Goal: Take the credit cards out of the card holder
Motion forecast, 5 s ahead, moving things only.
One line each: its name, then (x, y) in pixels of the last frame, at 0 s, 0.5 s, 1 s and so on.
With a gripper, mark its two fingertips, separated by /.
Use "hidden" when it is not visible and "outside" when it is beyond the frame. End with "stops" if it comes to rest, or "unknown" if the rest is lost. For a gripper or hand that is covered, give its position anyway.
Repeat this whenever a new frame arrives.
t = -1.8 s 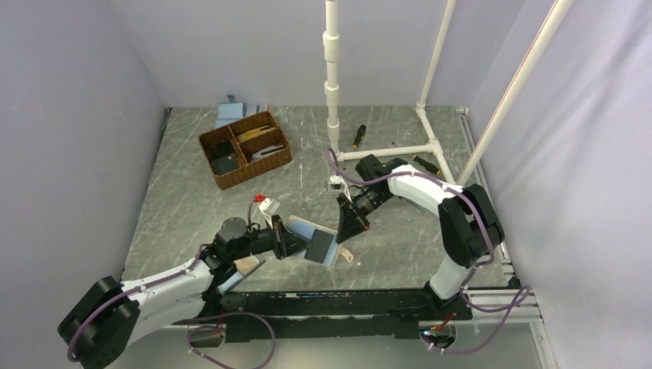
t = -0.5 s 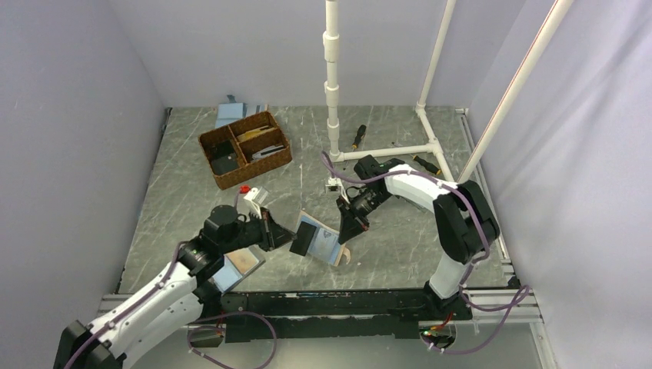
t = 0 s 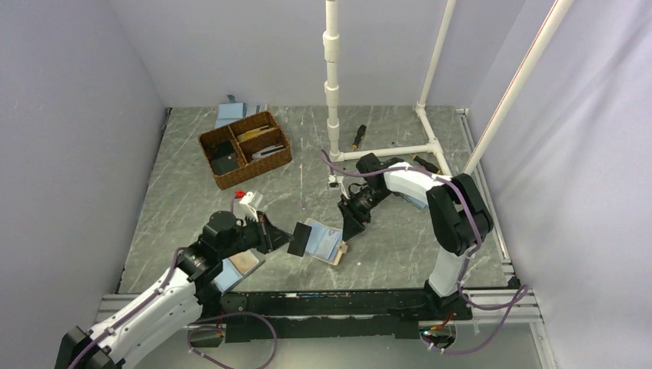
black credit card: (300, 240) (315, 239) (326, 240) (332, 235) (333, 217) (332, 203) hidden hidden (276, 193) (244, 169) (222, 153)
left gripper: (291, 239)/(291, 236) (306, 236)/(306, 234) (319, 236)/(319, 234) (318, 233)/(318, 231) (319, 225)/(324, 212) (323, 219)/(331, 200) (326, 217)/(331, 204) (328, 215)/(330, 208) (292, 201)/(293, 196) (239, 169)/(240, 166) (215, 152)/(218, 146)
right gripper: (342, 240)/(345, 241) (341, 241)/(348, 239) (338, 240)/(343, 240) (341, 234)/(344, 235) (341, 215)/(342, 217) (336, 204)/(337, 207) (332, 208)/(333, 213) (327, 212)/(329, 219) (339, 222)/(343, 234) (346, 227)/(351, 243) (344, 227)/(351, 244)

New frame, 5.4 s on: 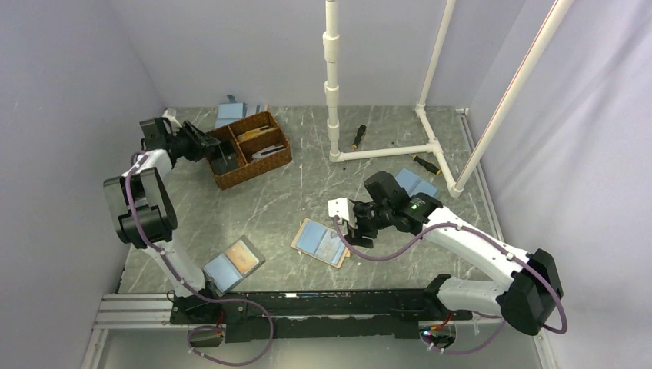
tan card holder with blue sleeves: (322, 243) (321, 241) (320, 240) (319, 239) (319, 238) (318, 237) (317, 235) (316, 234) stops
left gripper: (216, 153)/(221, 142) (223, 158)/(229, 148) (230, 163)/(237, 153) (238, 168)/(245, 159) (245, 173)/(253, 165) (252, 178)/(260, 171) (259, 183)/(268, 177) (266, 188)/(276, 183) (274, 193)/(284, 188) (281, 198)/(292, 194) (288, 203)/(300, 200)
right gripper: (343, 227)/(349, 244) (346, 227)/(352, 243) (349, 226)/(354, 243) (352, 225)/(356, 242) (354, 224)/(358, 242) (357, 224)/(361, 242) (360, 223)/(363, 241) (363, 222)/(365, 241) (366, 221)/(367, 241) (368, 221)/(370, 240) (371, 220)/(372, 240)

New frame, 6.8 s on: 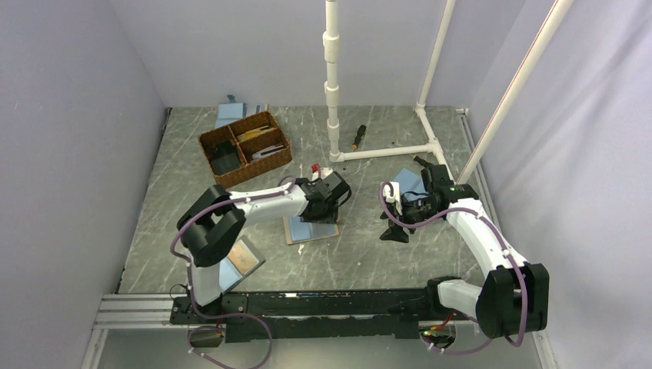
left gripper: (314, 221)/(328, 221) (314, 222)/(330, 222) (314, 224)/(331, 224) (314, 225)/(331, 225) (311, 227)/(324, 226) (310, 231)/(317, 227) (313, 235)/(318, 231) (315, 235)/(319, 231) (317, 235)/(321, 231) (319, 234)/(326, 229) (317, 234)/(328, 227)
right gripper: (381, 217)/(380, 239) (380, 218)/(380, 239) (379, 219)/(379, 241) (379, 219)/(379, 241) (376, 220)/(376, 241) (354, 227)/(357, 242) (334, 229)/(337, 231) (331, 227)/(334, 229) stops

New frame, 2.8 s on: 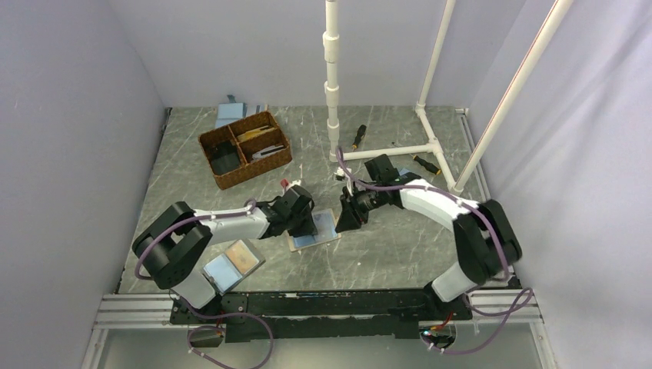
right gripper: (335, 229)/(338, 232) (332, 228)/(336, 230) (330, 226)/(333, 228) (330, 228)/(333, 230) (329, 226)/(332, 228) (328, 225)/(331, 228) (324, 226)/(327, 229) (320, 224)/(323, 227) (319, 219)/(322, 221) (316, 219)/(319, 222) (312, 220)/(316, 224)

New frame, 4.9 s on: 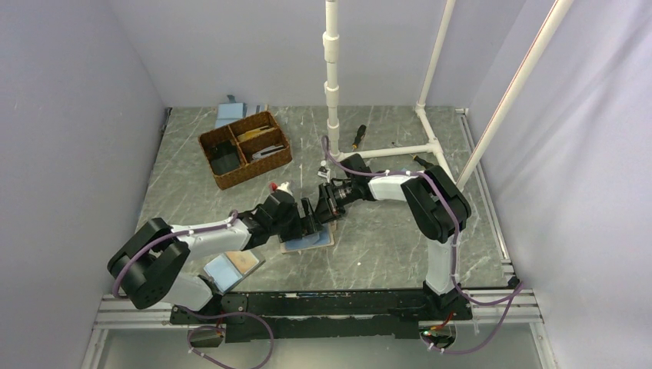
tan card holder with blue sleeves: (307, 234) (306, 234) (305, 233) (304, 231) (303, 225) (307, 220) (308, 219) (299, 226) (292, 235) stops
silver card with black stripe: hidden hidden hidden (296, 231) (298, 224) (304, 218) (305, 215) (311, 213) (318, 211) (324, 208) (328, 205)
left gripper: (308, 235)/(320, 230) (303, 235)/(312, 230) (299, 235)/(305, 230) (296, 234)/(298, 230) (299, 228)/(300, 225) (304, 223)/(305, 220) (305, 220)/(306, 216) (296, 224)/(297, 221) (289, 233)/(297, 225) (296, 232)/(308, 223) (312, 224)/(323, 215)
right gripper: (313, 220)/(317, 224) (312, 220)/(315, 224) (311, 220)/(314, 223) (310, 220)/(313, 222) (313, 218)/(315, 220) (313, 217)/(315, 219) (314, 217)/(316, 219) (318, 214)/(320, 216) (326, 213)/(328, 215) (332, 211)/(334, 213) (336, 208)/(338, 210)

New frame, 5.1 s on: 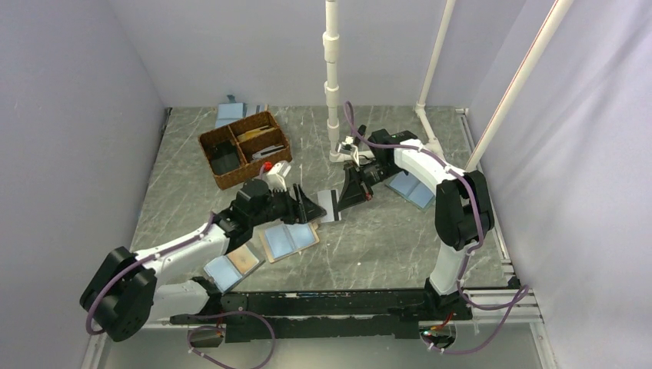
silver card with black stripe: (328, 205) (308, 194) (293, 187) hidden hidden hidden hidden hidden hidden (267, 153) (267, 153)
left gripper: (318, 219)/(327, 211) (302, 205)/(307, 199) (289, 188)/(291, 184) (285, 166)/(287, 163) (271, 146)/(274, 143) (263, 141)/(266, 138) (261, 138)/(264, 136) (262, 138)/(265, 136) (268, 146)/(271, 144) (274, 154)/(283, 145) (276, 197)/(289, 189)
right gripper: (336, 209)/(338, 211) (344, 206)/(346, 209) (352, 202)/(354, 208) (363, 195)/(360, 208) (368, 192)/(362, 208) (369, 194)/(362, 209) (371, 194)/(364, 209) (373, 193)/(367, 208) (373, 193)/(367, 209) (374, 193)/(368, 208) (371, 195)/(366, 216)

